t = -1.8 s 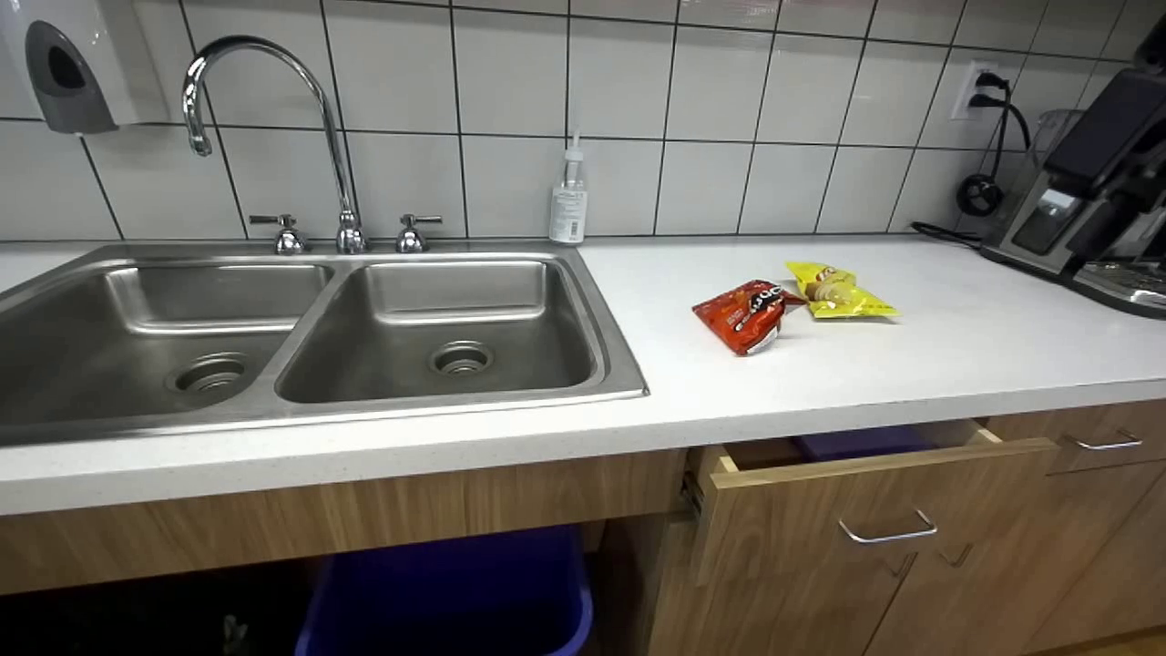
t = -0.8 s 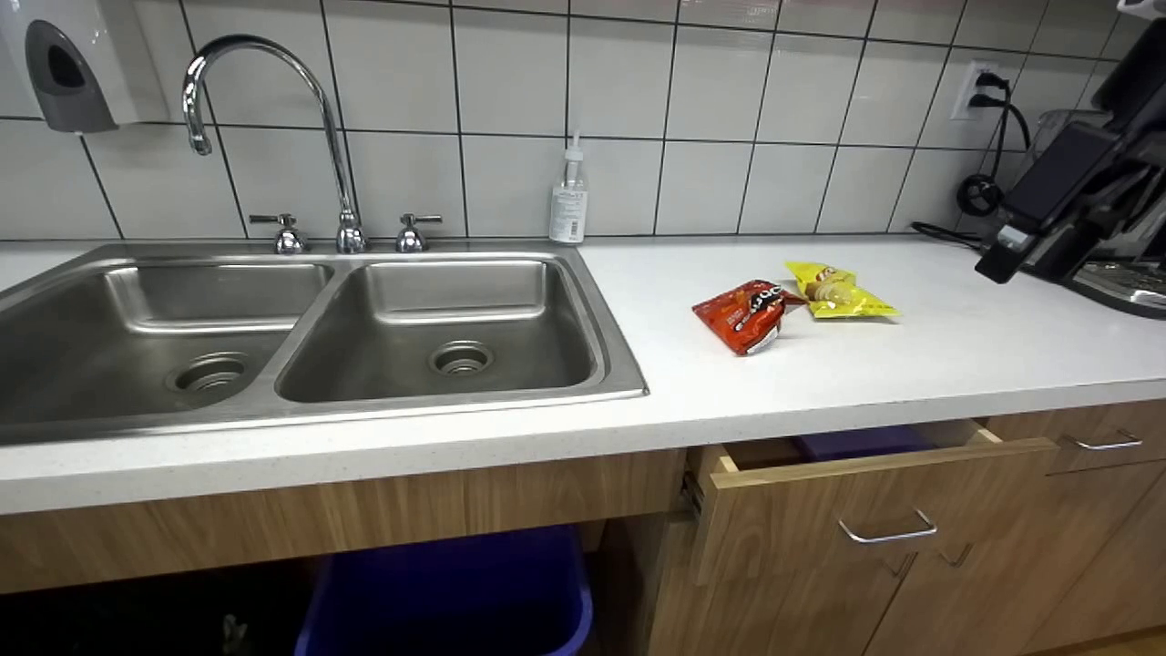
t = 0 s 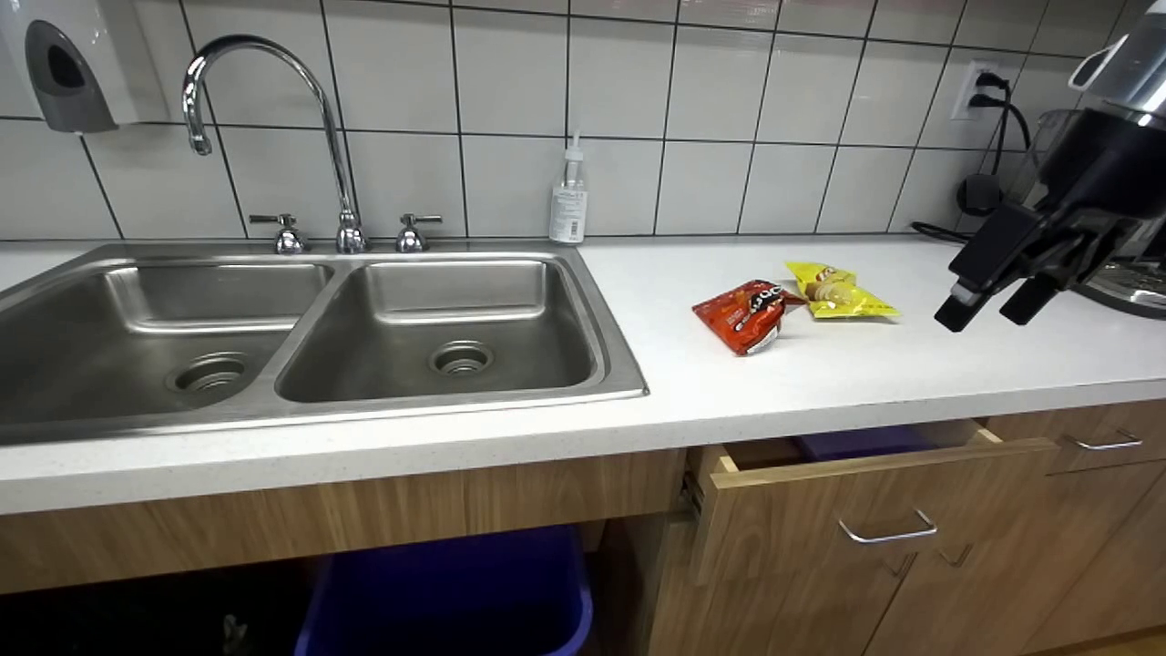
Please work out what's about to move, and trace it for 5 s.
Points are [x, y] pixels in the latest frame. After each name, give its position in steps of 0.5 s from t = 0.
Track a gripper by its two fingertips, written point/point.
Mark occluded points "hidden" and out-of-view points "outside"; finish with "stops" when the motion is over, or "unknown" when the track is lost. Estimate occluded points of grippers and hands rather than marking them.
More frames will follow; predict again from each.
gripper: [1006, 316]/[950, 325] [993, 343]/[931, 353] [997, 368]/[932, 377] [1003, 388]/[935, 396] [1004, 409]/[936, 418] [1000, 422]/[933, 435] [993, 419]/[926, 432] [979, 420]/[913, 431] [973, 426]/[907, 438] [970, 433]/[904, 445] [967, 438]/[901, 450]

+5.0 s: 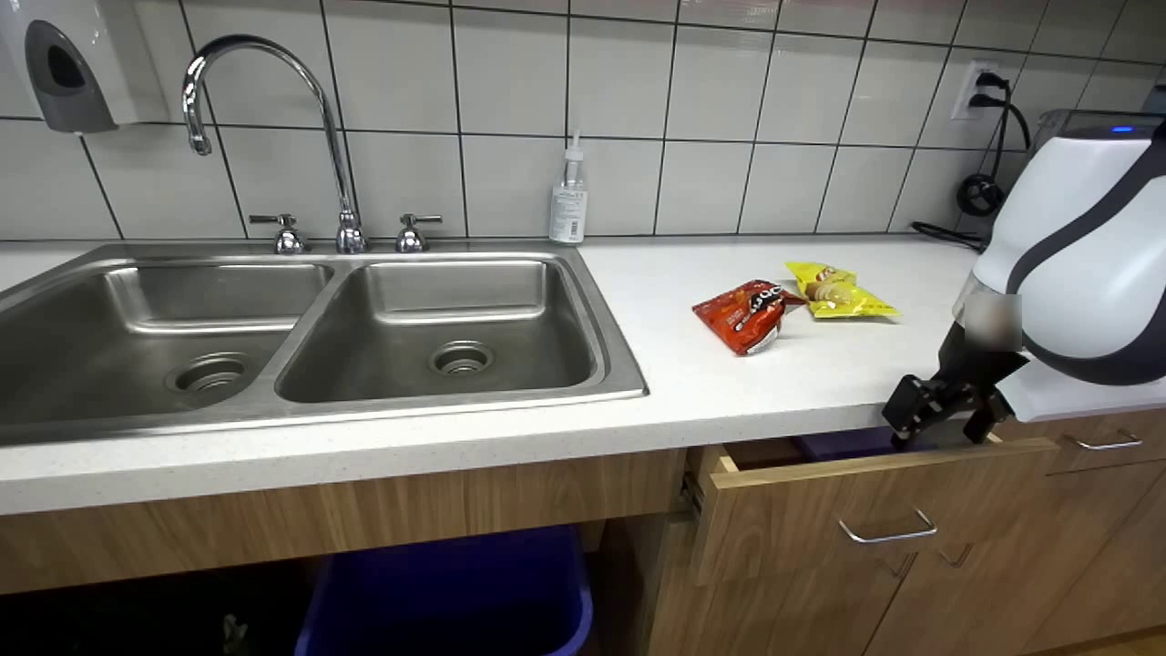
wooden drawer with metal handle: [867, 488] [867, 488] [868, 489] [871, 493] [878, 499] [886, 508] [893, 516] [898, 521] stops
purple plastic plate: [860, 436] [860, 436] [861, 436] [864, 440] [870, 445] [877, 452] [886, 460] [893, 467] [900, 474] stops
gripper: [967, 438]/[901, 450] [967, 440]/[902, 452] [967, 440]/[902, 453] [971, 444]/[905, 457] [982, 452]/[915, 465] [994, 461]/[926, 475] [1011, 474]/[941, 490] [1029, 490]/[955, 504] stops

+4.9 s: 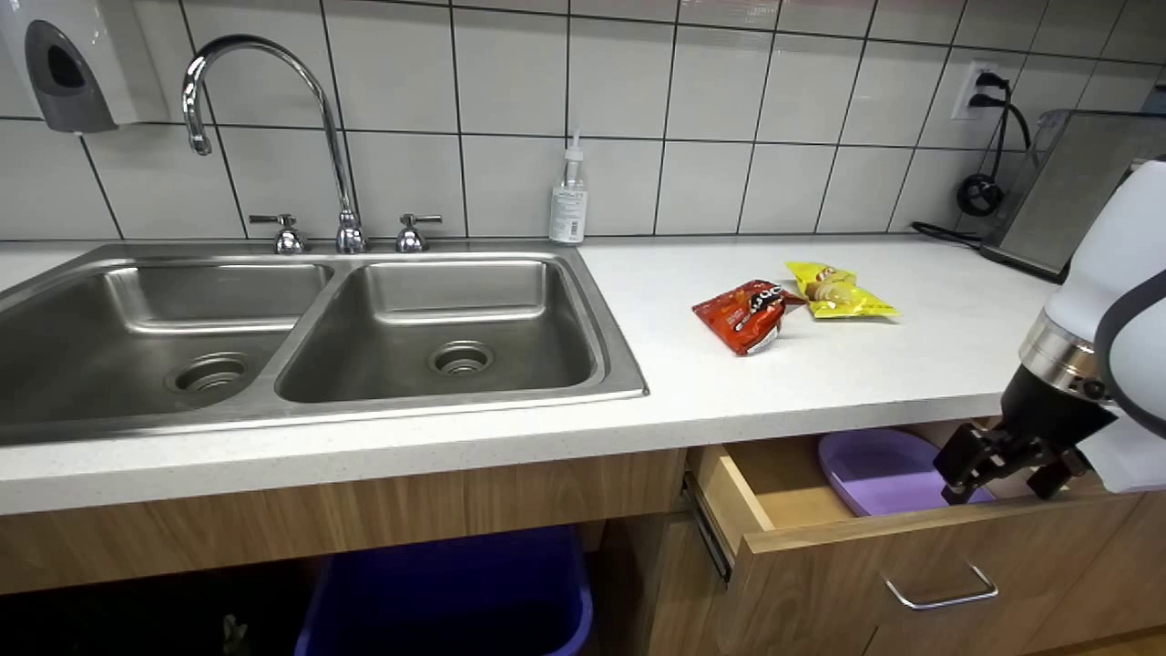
wooden drawer with metal handle: [904, 527] [909, 532] [915, 539] [922, 547] stops
purple plastic plate: [900, 474] [907, 479] [916, 488] [925, 498] [933, 507] stops
gripper: [1031, 494]/[955, 506] [1036, 502]/[961, 514] [1045, 512]/[969, 525] [1057, 524]/[981, 539] [1070, 537]/[994, 554] [1067, 530]/[989, 542] [1041, 489]/[961, 495] [1019, 432]/[940, 432] [1017, 391]/[939, 389] [988, 354]/[913, 351] [946, 318]/[877, 316]

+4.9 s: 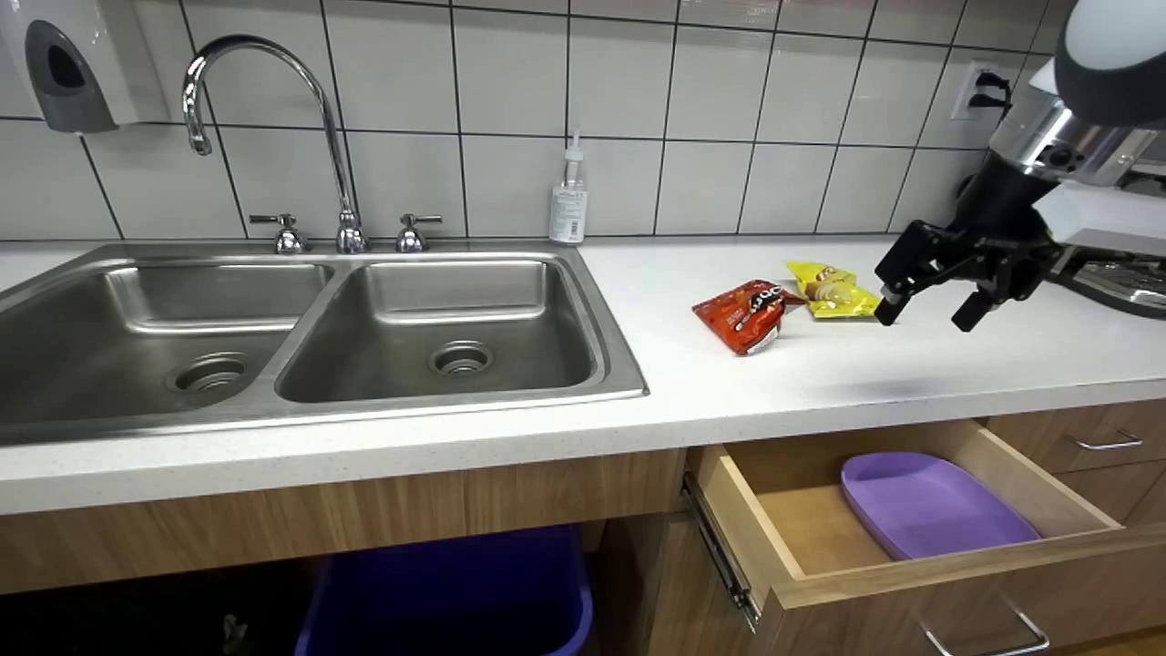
gripper: [956, 325]/[885, 322] [917, 299]/[854, 299] [874, 283]/[817, 287] [835, 273]/[783, 280] [796, 272]/[748, 282] [762, 277]/[717, 287] [745, 283]/[703, 295] [734, 290]/[695, 303] [736, 291]/[697, 303] [744, 302]/[705, 315] [757, 309]/[718, 323]

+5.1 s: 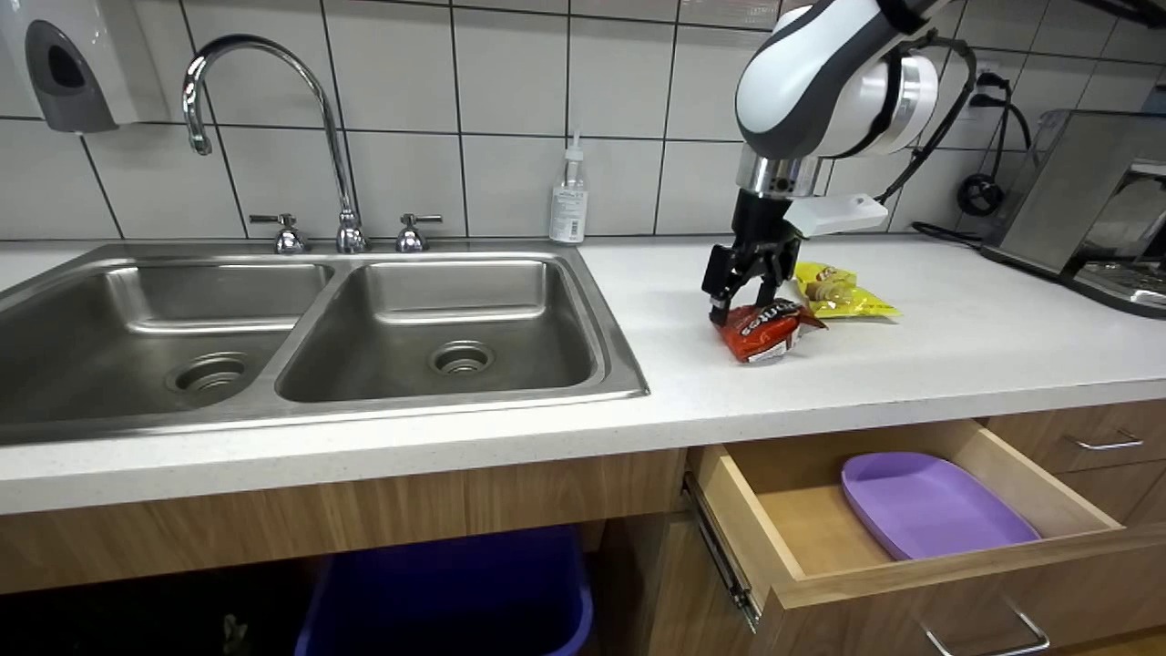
red Doritos chip bag: [767, 330] [796, 341] [825, 351] [852, 362] [867, 368] stops
gripper: [759, 310]/[720, 324] [790, 317]/[750, 332] [830, 331]/[789, 346] [869, 341]/[826, 357] [906, 350]/[862, 367] [943, 361]/[897, 378] [948, 344]/[901, 361] [926, 331]/[881, 348] [880, 324]/[838, 343] [839, 328]/[798, 346] [822, 338]/[782, 355]

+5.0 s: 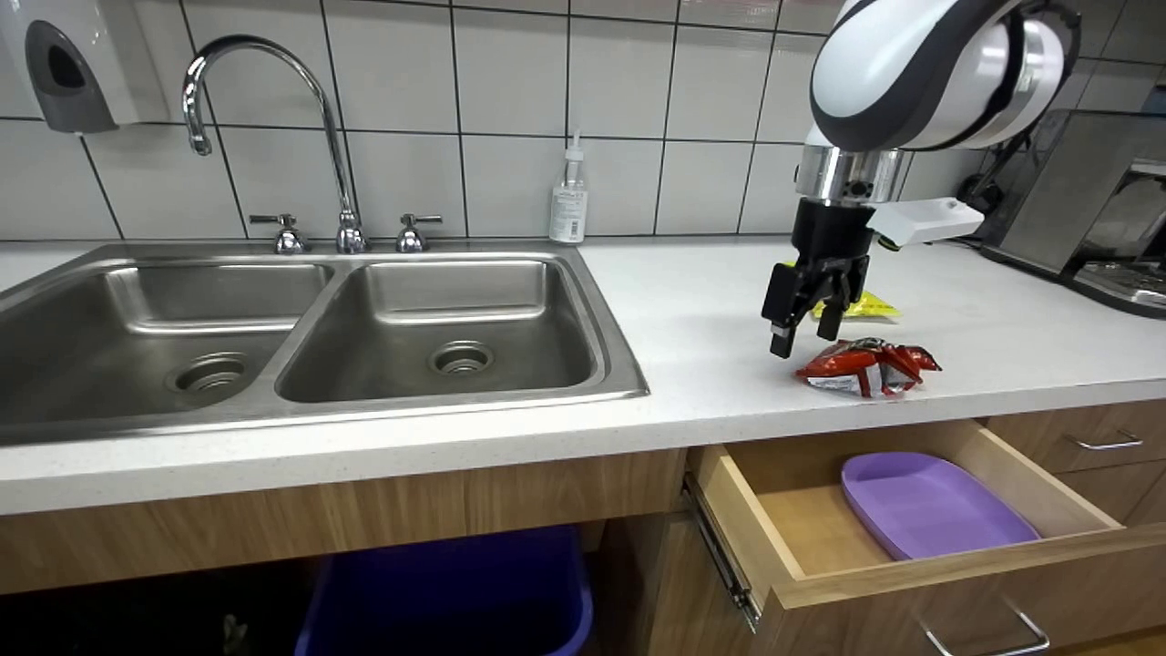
red Doritos chip bag: [867, 368] [869, 368] [889, 372] [918, 380] [924, 488] [933, 492] stops
gripper: [822, 338]/[782, 355] [826, 349]/[786, 367] [845, 361]/[805, 380] [880, 374]/[839, 394] [916, 382]/[875, 403] [930, 380]/[889, 402] [931, 359]/[888, 379] [919, 322]/[873, 337] [903, 289]/[857, 300] [883, 263]/[837, 273] [873, 245]/[826, 252]

